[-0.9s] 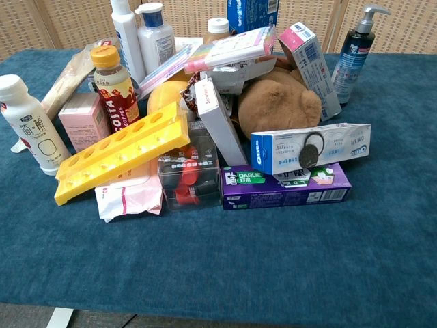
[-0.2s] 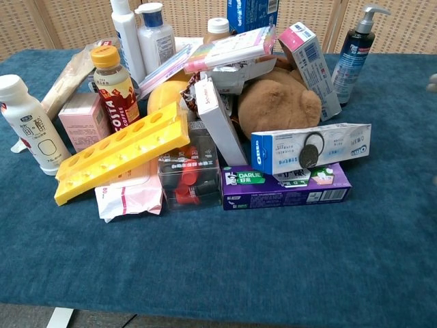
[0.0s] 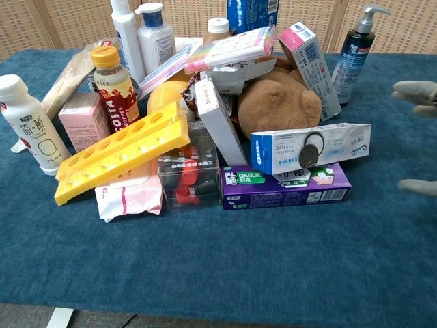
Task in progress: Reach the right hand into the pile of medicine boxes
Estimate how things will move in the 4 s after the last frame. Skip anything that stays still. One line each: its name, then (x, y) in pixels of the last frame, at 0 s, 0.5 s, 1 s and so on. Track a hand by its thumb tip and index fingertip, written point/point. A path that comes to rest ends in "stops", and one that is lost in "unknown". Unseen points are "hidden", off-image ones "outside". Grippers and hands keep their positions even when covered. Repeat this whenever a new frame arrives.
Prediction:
blue and white Oreo box: (311, 148) (311, 148) (311, 148) (311, 148) (307, 147) (306, 139) (311, 117) (316, 75) (317, 43)
pink and white carton: (310, 70) (310, 70) (310, 70) (310, 70) (309, 70) (313, 76) (317, 80) stops
five-fingered robot hand: (398, 184)/(393, 86) (346, 189)/(345, 94) (322, 187)/(328, 95) (303, 181)/(310, 93) (285, 176)/(298, 91) (283, 164)/(296, 100) (293, 135)/(307, 92) (301, 81)/(318, 38) (298, 40)/(315, 1)

